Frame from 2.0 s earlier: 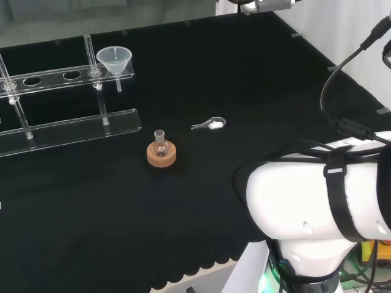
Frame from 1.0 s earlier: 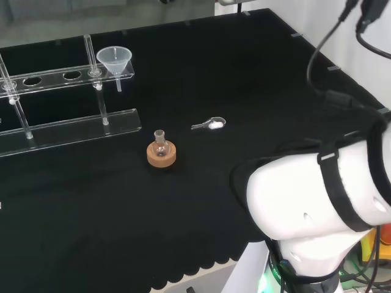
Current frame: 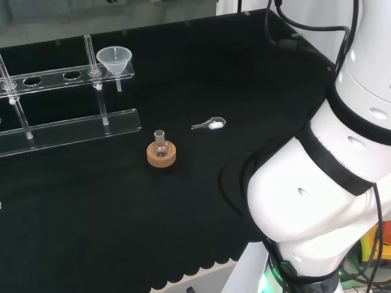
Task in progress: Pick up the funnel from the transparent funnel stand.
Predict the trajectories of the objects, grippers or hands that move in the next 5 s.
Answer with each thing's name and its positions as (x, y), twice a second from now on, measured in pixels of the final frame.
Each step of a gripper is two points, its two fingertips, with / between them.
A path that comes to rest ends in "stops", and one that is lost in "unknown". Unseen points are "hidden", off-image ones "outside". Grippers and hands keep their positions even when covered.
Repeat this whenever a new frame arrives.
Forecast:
robot gripper: (110, 1)/(115, 0) (100, 4)/(105, 1) (98, 13)/(101, 8) (100, 18)/(103, 12) (93, 31)/(96, 24) (90, 36)/(92, 30) (89, 45)/(91, 38) (86, 52)/(89, 46) (88, 57)/(90, 51) (92, 61)/(93, 55) (95, 62)/(94, 56)

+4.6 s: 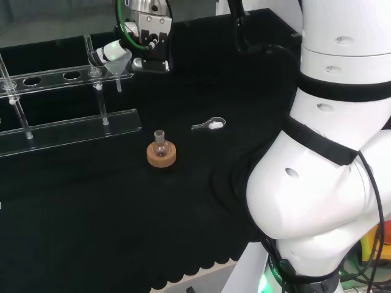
robot gripper: (92, 62)/(93, 56) (95, 62)/(94, 56) (97, 62)/(94, 56) (95, 60)/(92, 56) (93, 57)/(89, 56) (98, 68)/(95, 62) (95, 57)/(95, 53) (97, 61)/(96, 55) (98, 65)/(98, 57) stops

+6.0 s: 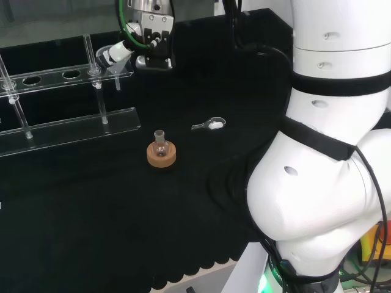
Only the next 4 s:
translucent plastic funnel: (114, 62) (114, 61) (114, 61) (113, 61) (114, 60) (115, 52) (115, 37) (114, 25) (112, 20)
robot gripper: (101, 64)/(100, 57) (100, 65)/(99, 58) (98, 67)/(99, 58) (97, 67)/(98, 58) (98, 67)/(99, 58) (100, 61)/(101, 51) (100, 47)/(101, 37) (100, 36)/(100, 25) (98, 32)/(98, 21)

